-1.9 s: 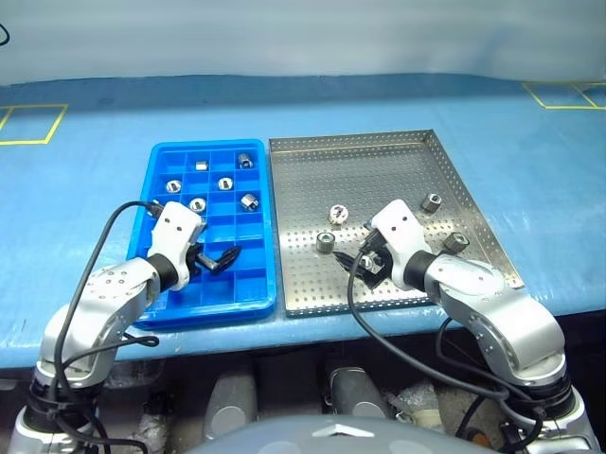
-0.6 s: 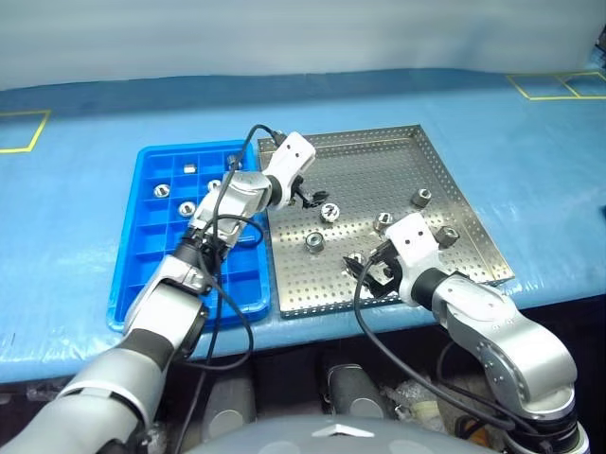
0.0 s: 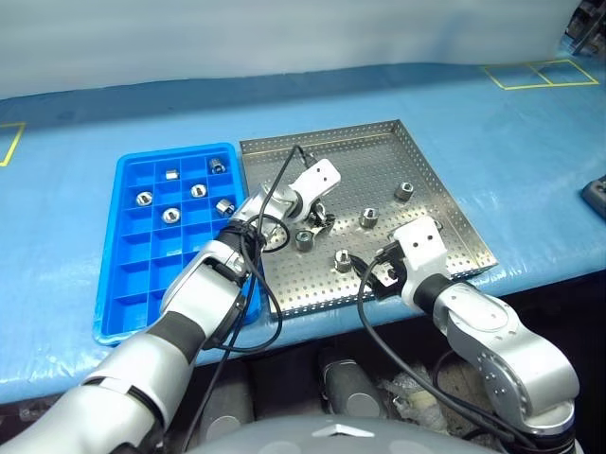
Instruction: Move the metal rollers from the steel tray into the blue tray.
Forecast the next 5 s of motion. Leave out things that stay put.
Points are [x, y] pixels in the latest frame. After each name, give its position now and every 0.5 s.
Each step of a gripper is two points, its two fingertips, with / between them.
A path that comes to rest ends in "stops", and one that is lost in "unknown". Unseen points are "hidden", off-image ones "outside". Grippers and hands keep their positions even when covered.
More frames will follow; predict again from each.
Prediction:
metal roller: [317, 218] [311, 217] [301, 180] [221, 200] [159, 219] [156, 229] [144, 241] [133, 250] [131, 251] [148, 240] [163, 232]
metal roller: [305, 240] [298, 240] [304, 240] [319, 241] [330, 241] [324, 241] [310, 241] [299, 240] [297, 239] [256, 208] [230, 223]
metal roller: [368, 218] [362, 216] [367, 218] [385, 223] [400, 227] [392, 225] [375, 220] [361, 216] [359, 216] hidden hidden
metal roller: [404, 191] [396, 189] [402, 190] [421, 199] [437, 205] [428, 202] [410, 195] [395, 189] [393, 188] [412, 194] [428, 201]
metal roller: [431, 227] hidden [429, 227] [447, 238] [461, 246] [453, 241] [436, 231] [422, 224] [419, 223] [437, 232] [453, 240]
left gripper: [333, 219]/[313, 204] [320, 218]/[305, 208] [316, 182]/[299, 172] [234, 197]/[216, 195] [170, 211]/[150, 216] [206, 218]/[185, 216] [275, 228]/[253, 210] [316, 246]/[295, 217] [306, 248]/[292, 227] [271, 211]/[252, 199] [248, 220]/[222, 214]
right gripper: [349, 255]/[388, 236] [348, 252]/[389, 235] [344, 249]/[383, 230] [328, 250]/[364, 228] [315, 251]/[348, 226] [322, 251]/[357, 228] [341, 252]/[379, 233] [352, 252]/[394, 236] [351, 250]/[393, 236] [319, 230]/[357, 211] [297, 240]/[328, 213]

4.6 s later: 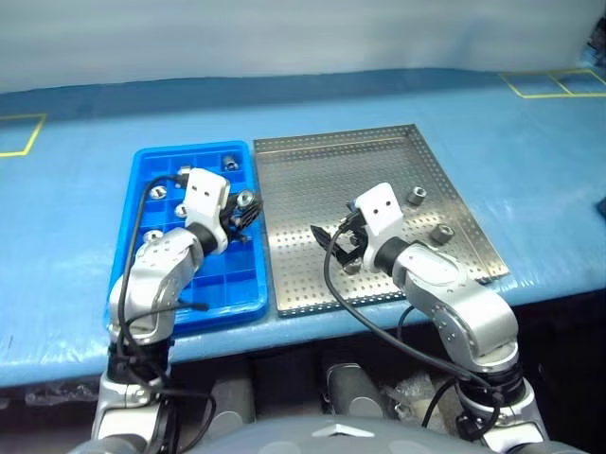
metal roller: [152, 237] [166, 231] [179, 224] [166, 230] [131, 250] [115, 260] hidden [196, 216] [200, 215] hidden [130, 253]
metal roller: [246, 201] [225, 228] [205, 256] hidden [162, 281] [149, 290] hidden [217, 251] [220, 250] [212, 253] [169, 275]
metal roller: [351, 264] hidden hidden [366, 266] [338, 257] [327, 255] [246, 197] [168, 263] [171, 268] [182, 286] [134, 318]
metal roller: hidden hidden [405, 231] [396, 226] [363, 216] [347, 213] [365, 217] [422, 239] [428, 242] [411, 234] [360, 216]
metal roller: [417, 196] [431, 203] [446, 210] [435, 203] [397, 189] [380, 184] [399, 190] [466, 220] [472, 224] [453, 213] [394, 188]
metal roller: [441, 234] [455, 242] [470, 251] [459, 244] [422, 224] [408, 218] [425, 226] [488, 264] [493, 269] [475, 254] [420, 224]
left gripper: [262, 201]/[242, 192] [245, 225]/[217, 220] [227, 248]/[192, 248] [322, 231]/[294, 204] [359, 266]/[340, 233] [341, 263]/[327, 244] [270, 194]/[251, 184] [187, 254]/[159, 253] [188, 254]/[159, 255] [282, 196]/[244, 177] [373, 215]/[346, 191]
right gripper: [311, 225]/[347, 204] [293, 244]/[323, 215] [276, 263]/[299, 226] [339, 260]/[372, 236] [363, 276]/[403, 257] [359, 268]/[400, 249] [308, 253]/[340, 224] [235, 280]/[251, 235] [249, 276]/[268, 235] [294, 267]/[321, 234] [335, 267]/[374, 247]

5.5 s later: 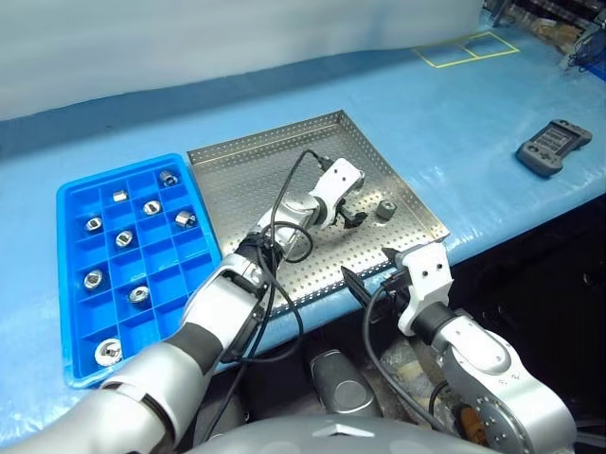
metal roller: [93, 279] [96, 277] [109, 268] [128, 254] [136, 249] [159, 237] [194, 220] [197, 219] [197, 219] [186, 223] [176, 228]
metal roller: [139, 296] [142, 294] [152, 286] [168, 276] [175, 271] [195, 262] [224, 248] [226, 248] [227, 248] [218, 252] [209, 255]
metal roller: [108, 352] [111, 347] [120, 338] [135, 324] [141, 317] [145, 313] hidden hidden hidden hidden hidden
metal roller: hidden [329, 212] [341, 212] [357, 214] [354, 204] [310, 189] [257, 198] [257, 212] [257, 225] hidden hidden
metal roller: [356, 183] [359, 179] [372, 181] [392, 186] [400, 189] [425, 200] [464, 217] [467, 219] [467, 219] [455, 213] [444, 207]
metal roller: [385, 210] [388, 211] hidden [421, 223] [426, 225] [450, 239] [487, 261] [489, 263] [490, 263] hidden hidden
left gripper: [367, 216]/[347, 195] [356, 202]/[329, 190] [321, 200]/[288, 181] [310, 228]/[275, 208] [307, 233]/[270, 216] [272, 224]/[230, 213] [244, 234]/[200, 226] [252, 231]/[207, 223] [265, 226]/[222, 218] [280, 228]/[238, 218] [294, 231]/[254, 218]
right gripper: [341, 266]/[382, 249] [337, 260]/[378, 240] [349, 222]/[377, 210] [341, 215]/[372, 204] [342, 206]/[365, 198] [299, 192]/[320, 181] [247, 198]/[266, 183] [252, 205]/[271, 184] [295, 180]/[316, 160] [340, 189]/[362, 173] [385, 198]/[408, 186]

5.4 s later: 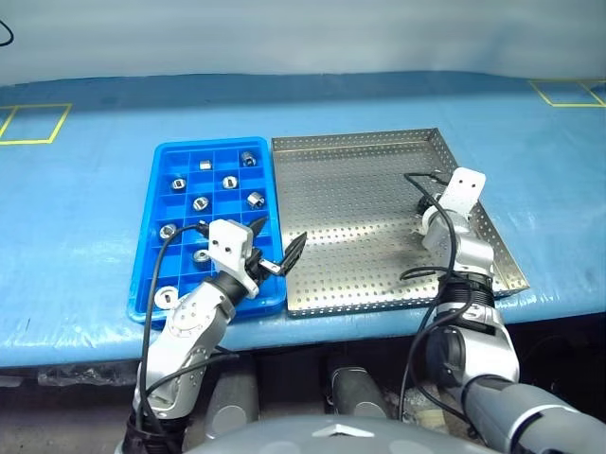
metal roller: [168, 232] [170, 230] [194, 220] [207, 217] [202, 219] [193, 223] [188, 225] stops
metal roller: [202, 258] hidden [229, 247] [236, 248] hidden hidden hidden hidden hidden hidden hidden
metal roller: [167, 297] [167, 295] [187, 283] [198, 280] hidden hidden hidden [179, 289] [179, 289] [179, 289] hidden
metal roller: hidden [232, 230] [254, 225] [267, 224] [270, 215] [271, 204] [269, 202] [257, 210] [253, 218] [255, 221] [222, 205]
metal roller: [435, 202] [373, 182] [291, 210] [283, 226] [287, 221] [290, 213] [289, 213] [278, 220] [273, 227] [274, 230] [322, 197]
metal roller: hidden [464, 244] [487, 261] [503, 274] [497, 270] [486, 261] [479, 257] stops
left gripper: [306, 233]/[267, 218] [269, 226]/[230, 218] [234, 248]/[191, 249] [239, 245]/[194, 246] [243, 226]/[205, 232] [245, 205]/[216, 218] [232, 192]/[215, 201] [242, 197]/[235, 206] [250, 204]/[246, 214] [252, 207]/[247, 216] [216, 194]/[215, 204]
right gripper: [420, 205]/[445, 197] [362, 187]/[381, 170] [278, 217]/[297, 199] [270, 234]/[287, 215] [274, 229]/[292, 210] [275, 219]/[296, 203] [273, 219]/[295, 202] [263, 229]/[283, 208] [259, 236]/[280, 215] [259, 239]/[283, 219] [307, 183]/[320, 185]

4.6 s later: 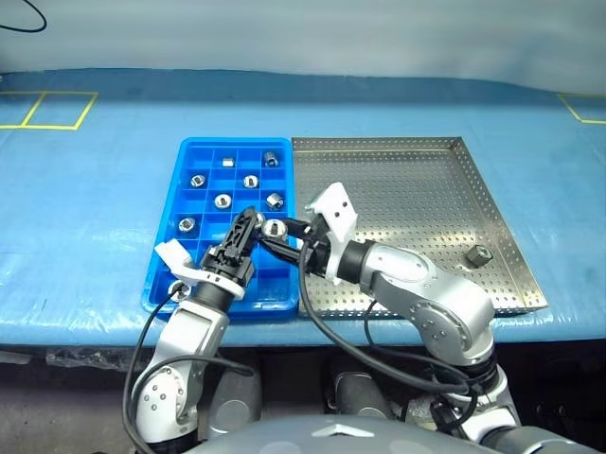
metal roller: [187, 225] [187, 225] hidden hidden [181, 227] hidden hidden [188, 224] [183, 227] [169, 233] [169, 233]
metal roller: [255, 221] [214, 201] [214, 205] [230, 223] [244, 224] [241, 228] [240, 229] [246, 226] [244, 226] [233, 229] [232, 229]
metal roller: [275, 231] [334, 189] [302, 215] [284, 225] [282, 228] [276, 235] [272, 245] [276, 253] [270, 256] [258, 256] [260, 257]
left gripper: [252, 207]/[247, 217] [207, 190]/[207, 201] [220, 194]/[207, 200] [241, 217]/[222, 219] [267, 218]/[236, 219] [246, 193]/[207, 197] [234, 195]/[191, 196] [256, 241]/[215, 224] [271, 254]/[231, 230] [282, 241]/[241, 219] [283, 245]/[243, 221]
right gripper: [259, 239]/[283, 219] [319, 169]/[329, 176] [287, 222]/[311, 206] [269, 233]/[293, 215] [268, 236]/[291, 218] [262, 244]/[285, 225] [257, 252]/[281, 234] [252, 250]/[280, 235] [305, 237]/[341, 225] [421, 213]/[483, 219] [438, 230]/[489, 251]

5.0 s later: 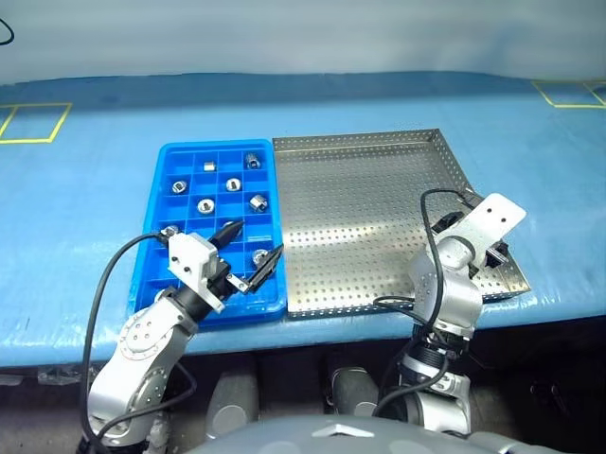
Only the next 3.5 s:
metal roller: [169, 233] [170, 233] [171, 233] [171, 233] [179, 228] [190, 224] [191, 223] [186, 225]
metal roller: [232, 229] [233, 229] [234, 229] [233, 229] [239, 227] [249, 225] [251, 225] [245, 226]
metal roller: hidden hidden hidden hidden [314, 202] [251, 252] [244, 273] [244, 283]
left gripper: [283, 245]/[243, 221] [284, 243]/[244, 219] [284, 243]/[244, 219] [282, 240]/[242, 217] [237, 246]/[192, 231] [198, 256]/[148, 246] [203, 236]/[154, 226] [205, 194]/[156, 184]
right gripper: [438, 230]/[489, 251] [434, 235]/[474, 255] [443, 236]/[468, 253] [408, 203]/[431, 204] [304, 211]/[326, 197] [245, 264]/[265, 245] [251, 266]/[274, 244] [281, 225]/[313, 199]

